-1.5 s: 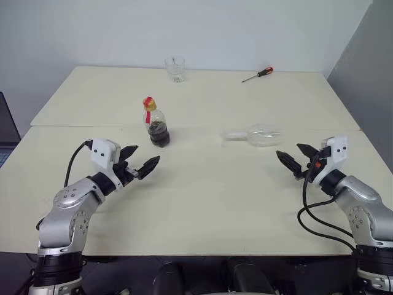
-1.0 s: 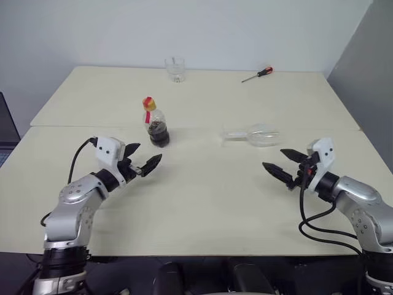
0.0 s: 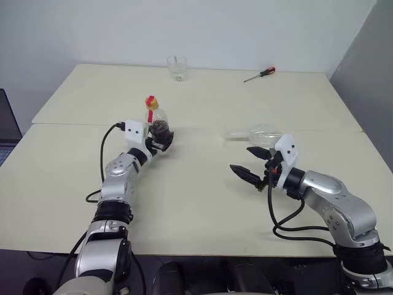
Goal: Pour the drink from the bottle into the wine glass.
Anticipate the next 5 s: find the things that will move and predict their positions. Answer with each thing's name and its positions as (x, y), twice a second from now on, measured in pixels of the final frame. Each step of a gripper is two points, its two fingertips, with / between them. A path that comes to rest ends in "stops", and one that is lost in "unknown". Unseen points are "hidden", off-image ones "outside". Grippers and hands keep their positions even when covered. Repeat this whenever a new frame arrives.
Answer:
plastic bottle of dark drink: (158, 124) (171, 128) (185, 133) (205, 138) (214, 141) (224, 145) (231, 148) (231, 151) (228, 155) (228, 157) (233, 154)
yellow and red bottle cap: (152, 102) (167, 107) (182, 111) (206, 116) (217, 119) (228, 123) (237, 125) (237, 129) (234, 133) (234, 135) (238, 133)
clear wine glass: (254, 135) (255, 135) (256, 135) (257, 135) hidden hidden hidden hidden (262, 135) stops
left gripper: (150, 125)/(173, 132) (165, 128)/(186, 135) (181, 130)/(198, 139) (204, 135)/(216, 144) (214, 139)/(225, 148) (224, 143)/(234, 152) (232, 146)/(241, 154) (232, 148)/(240, 156) (230, 151)/(238, 160) (230, 152)/(238, 161) (235, 150)/(242, 159)
right gripper: (230, 165)/(246, 148) (234, 150)/(253, 135) (238, 136)/(260, 123) (238, 122)/(264, 111) (234, 123)/(255, 115) (229, 123)/(247, 118) (226, 122)/(240, 120) (228, 129)/(241, 122) (227, 136)/(235, 126) (234, 129)/(244, 114) (248, 114)/(268, 96)

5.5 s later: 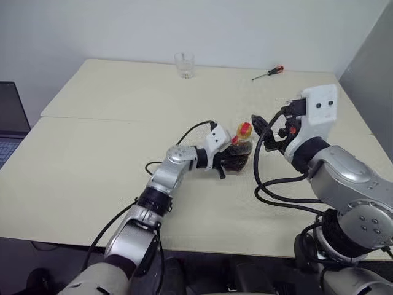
plastic bottle of dark drink: (238, 151) (240, 143) (246, 141) (247, 141) (249, 142) (247, 147) (240, 150) (243, 148) (246, 147) stops
yellow and red bottle cap: (244, 130) (246, 120) (254, 117) (255, 119) (257, 119) (253, 122) (246, 127) (247, 125) (252, 125) stops
left gripper: (241, 149)/(248, 158) (246, 143)/(252, 152) (251, 140)/(257, 149) (251, 140)/(257, 149) (255, 142)/(261, 151) (252, 147)/(258, 156) (246, 151)/(251, 160) (248, 149)/(254, 159) (251, 148)/(257, 158) stops
right gripper: (252, 116)/(286, 103) (243, 117)/(276, 107) (236, 119)/(270, 109) (243, 118)/(272, 115) (247, 116)/(263, 113) (244, 124)/(253, 114) (241, 131)/(241, 120) (260, 109)/(263, 81) (249, 100)/(278, 81) (248, 100)/(281, 98) (239, 107)/(270, 107)

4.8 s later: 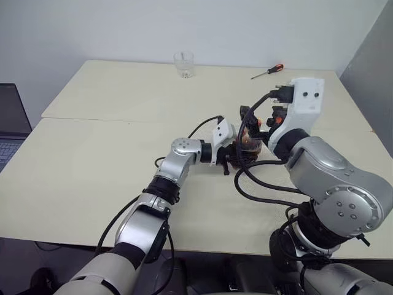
plastic bottle of dark drink: (247, 146) (247, 146) (247, 146) (244, 146) (240, 145) (237, 144) (235, 142) (235, 142) (238, 142) (241, 144) (241, 144)
yellow and red bottle cap: (254, 124) (253, 124) (253, 125) (251, 124) (248, 123) (245, 122) (242, 121) (242, 120) (244, 120) (248, 122) (249, 122)
left gripper: (252, 147)/(258, 157) (251, 147)/(257, 157) (251, 147)/(257, 157) (248, 146)/(254, 156) (244, 145)/(250, 155) (241, 144)/(247, 153) (238, 143)/(245, 152) (239, 143)/(245, 152) (241, 143)/(247, 152) (245, 144)/(251, 154) (245, 145)/(251, 154)
right gripper: (241, 106)/(273, 106) (236, 107)/(266, 108) (239, 109)/(268, 112) (238, 118)/(267, 120) (237, 128)/(265, 128) (230, 125)/(258, 124) (223, 122)/(252, 120) (221, 116)/(250, 114) (223, 106)/(251, 107) (231, 111)/(258, 111) (236, 118)/(263, 117)

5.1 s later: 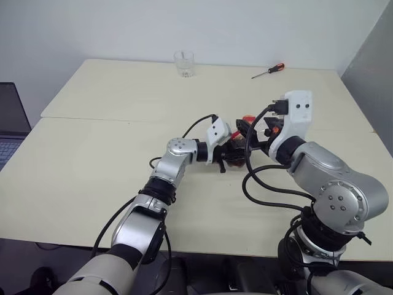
yellow and red bottle cap: (249, 122) (247, 121) (245, 120) (244, 120) (246, 120) (246, 120) (244, 121) stops
left gripper: (245, 144)/(251, 154) (243, 143)/(249, 152) (241, 143)/(247, 152) (241, 143)/(247, 152) (242, 143)/(248, 152) (242, 143)/(248, 152) (240, 143)/(246, 152) stops
right gripper: (236, 120)/(264, 118) (235, 121)/(262, 117) (226, 118)/(253, 114) (222, 112)/(250, 111) (232, 106)/(259, 107) (233, 111)/(258, 110) (247, 110)/(264, 109) (259, 100)/(274, 100) (246, 104)/(265, 103) (233, 107)/(256, 106) (226, 107)/(252, 107)

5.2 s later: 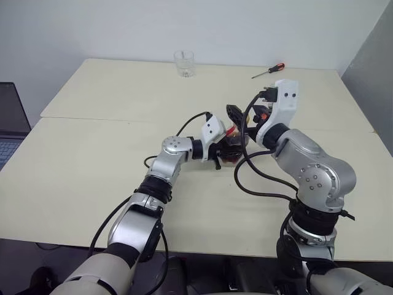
plastic bottle of dark drink: (235, 141) (235, 141) (236, 141) (242, 137) (244, 135) (232, 142) (230, 139) (232, 138) (194, 123) (158, 113) (132, 124)
yellow and red bottle cap: (243, 120) (243, 119) (244, 119) (249, 114) (255, 107) (270, 110) (339, 160) (333, 176) hidden hidden hidden
left gripper: (237, 141)/(244, 151) (237, 141)/(244, 151) (238, 141)/(245, 150) (243, 137)/(250, 146) (243, 135)/(250, 144) (230, 142)/(237, 152) (229, 136)/(237, 146) (231, 136)/(238, 145) (189, 122)/(202, 128) (150, 113)/(167, 116) (123, 121)/(142, 122)
right gripper: (227, 105)/(252, 105) (229, 114)/(254, 112) (233, 113)/(244, 111) (241, 108)/(250, 105) (249, 99)/(258, 98) (262, 104)/(270, 103) (332, 159)/(341, 154) (319, 177)/(343, 174) (266, 150)/(289, 141) (220, 130)/(241, 116) (200, 139)/(220, 126)

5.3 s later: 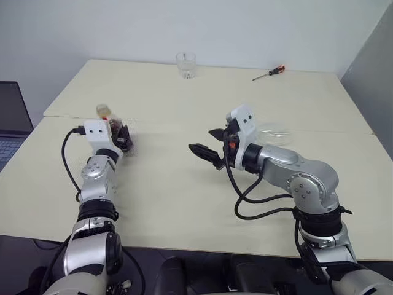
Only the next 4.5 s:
clear wine glass: (262, 134) (262, 134) (262, 135) (261, 133) (260, 131) (259, 128) (257, 123) (257, 121) stops
left gripper: (107, 126)/(127, 125) (99, 138)/(125, 136) (126, 159)/(149, 165) (146, 157)/(166, 168) (162, 147)/(180, 163) (177, 139)/(192, 159) stops
right gripper: (188, 145)/(208, 132) (194, 146)/(212, 134) (212, 140)/(230, 137) (226, 133)/(243, 136) (237, 127)/(255, 135) (247, 124)/(264, 136) (242, 115)/(252, 133) (236, 109)/(241, 130) (236, 109)/(237, 128) (238, 112)/(238, 127)

